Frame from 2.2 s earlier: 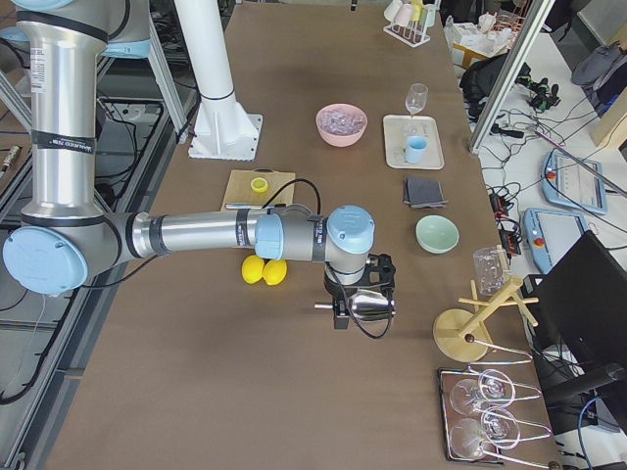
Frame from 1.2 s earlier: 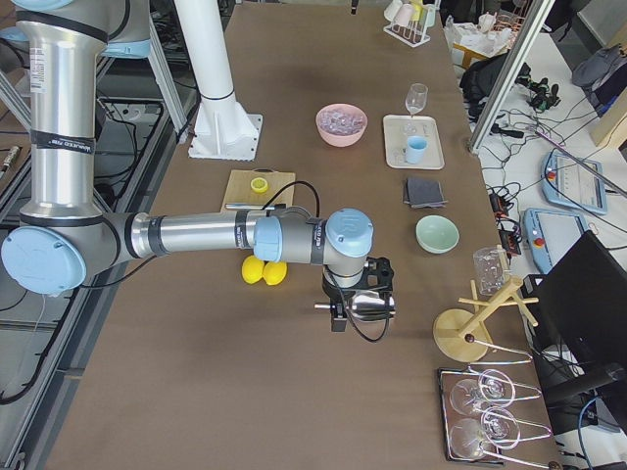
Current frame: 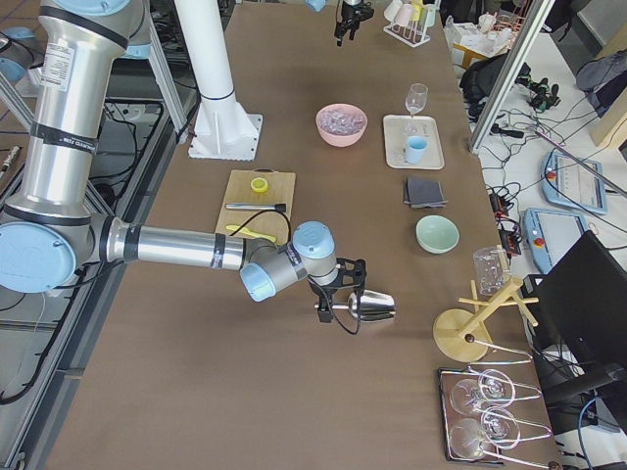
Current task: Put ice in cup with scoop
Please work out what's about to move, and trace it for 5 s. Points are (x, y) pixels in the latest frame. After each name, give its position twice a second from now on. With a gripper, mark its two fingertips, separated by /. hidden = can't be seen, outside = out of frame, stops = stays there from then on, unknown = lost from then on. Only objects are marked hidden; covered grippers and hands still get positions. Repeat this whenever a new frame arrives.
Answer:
metal scoop: (365, 305) (365, 305) (365, 305) (366, 305) (366, 305) (366, 305) (366, 293) (366, 259) (366, 224) (367, 193) (369, 167)
left gripper: (339, 46)/(352, 40) (336, 57)/(352, 53) (333, 68)/(352, 66) (330, 78)/(351, 78) (328, 85)/(350, 85) (326, 91)/(349, 92) (325, 97)/(348, 97) (326, 98)/(349, 99) (327, 100)/(349, 100) (330, 103)/(347, 103) (334, 110)/(341, 110)
right gripper: (325, 321)/(327, 296) (324, 319)/(326, 298) (322, 316)/(324, 300) (321, 314)/(323, 302) (321, 312)/(322, 302) (321, 310)/(322, 303) (323, 300)/(324, 294) (332, 272)/(331, 267) (341, 244)/(338, 240) (351, 214)/(347, 211) (364, 182)/(359, 181)

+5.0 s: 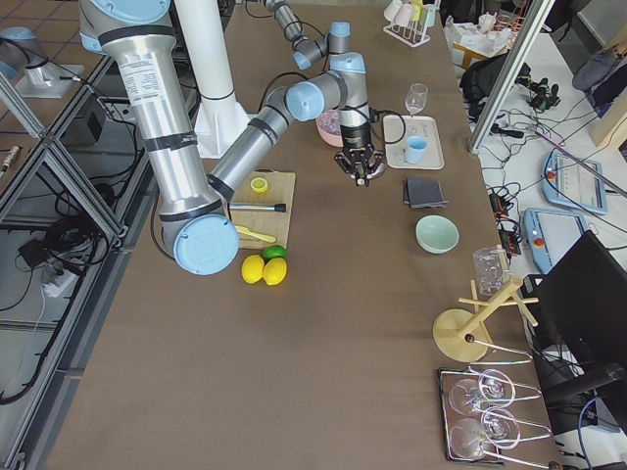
metal scoop: (369, 167) (359, 150) (350, 135) (348, 130) (346, 125) (342, 124) stops
right gripper: (364, 183)/(360, 182) (355, 165)/(350, 164) (347, 148)/(342, 148) (347, 140)/(342, 140) (348, 131)/(343, 131) (344, 129)/(339, 129) (342, 128)/(337, 128) (341, 129)/(336, 129) (340, 129)/(335, 129) (341, 132)/(336, 132) (342, 135)/(337, 135)

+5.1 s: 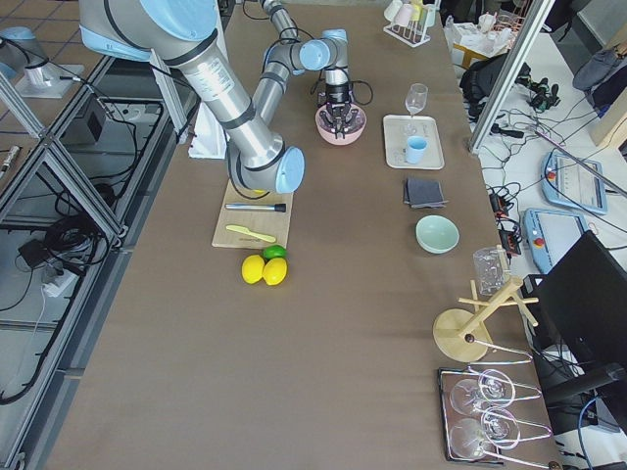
metal scoop: (339, 125) (341, 128) (340, 129) (340, 130) (336, 134) (340, 137) (347, 140) (374, 145) (397, 147) (409, 146) (413, 145)
left gripper: (333, 109)/(338, 109) (333, 110)/(338, 110) (333, 110)/(338, 110) (332, 110)/(337, 110) (331, 110)/(336, 110) (329, 110)/(339, 110) (325, 110)/(342, 110) (324, 107)/(344, 107) (323, 97)/(345, 97) (323, 79)/(346, 81) (333, 55)/(351, 54)
right gripper: (342, 136)/(337, 136) (344, 144)/(339, 144) (343, 145)/(338, 145) (342, 146)/(337, 146) (337, 150)/(332, 150) (338, 154)/(333, 153) (343, 156)/(338, 155) (358, 164)/(353, 162) (374, 165)/(370, 162) (389, 159)/(385, 156) (396, 155)/(392, 151)

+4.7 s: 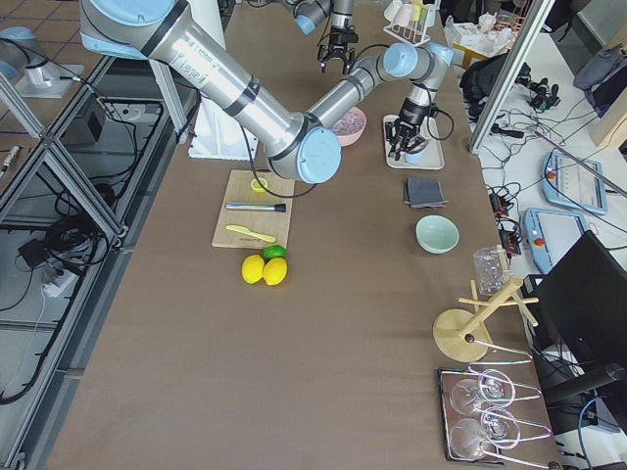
metal scoop: (413, 146) (413, 144) (411, 143) (408, 142) (406, 143) (403, 145) (400, 150) (395, 204) (390, 258) (385, 305) (380, 305)
left gripper: (323, 72)/(346, 74) (339, 43)/(354, 40) outside outside outside outside outside outside outside outside outside
right gripper: (395, 157)/(391, 153) (396, 153)/(392, 149) (396, 150)/(392, 147) (394, 148)/(390, 144) (391, 149)/(387, 145) (388, 150)/(384, 147) (384, 156)/(380, 152) (368, 209)/(366, 204) (352, 262)/(351, 256) (337, 308)/(338, 301) (333, 308)/(334, 301)

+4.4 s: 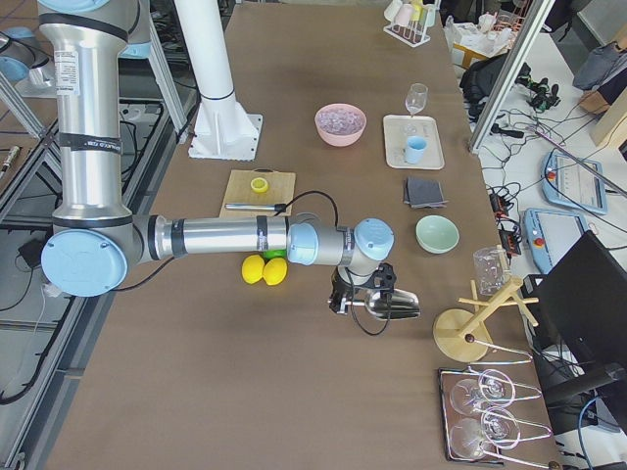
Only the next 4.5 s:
metal scoop: (386, 305) (381, 305) (375, 305) (371, 305) (370, 307) stops
right gripper: (338, 307)/(339, 301) (334, 308)/(335, 301) (329, 308)/(330, 301) (327, 309)/(328, 302) (330, 312)/(331, 303) (332, 315)/(333, 304) (333, 321)/(334, 305) (331, 332)/(332, 307) (329, 339)/(330, 309) (330, 340)/(331, 309)

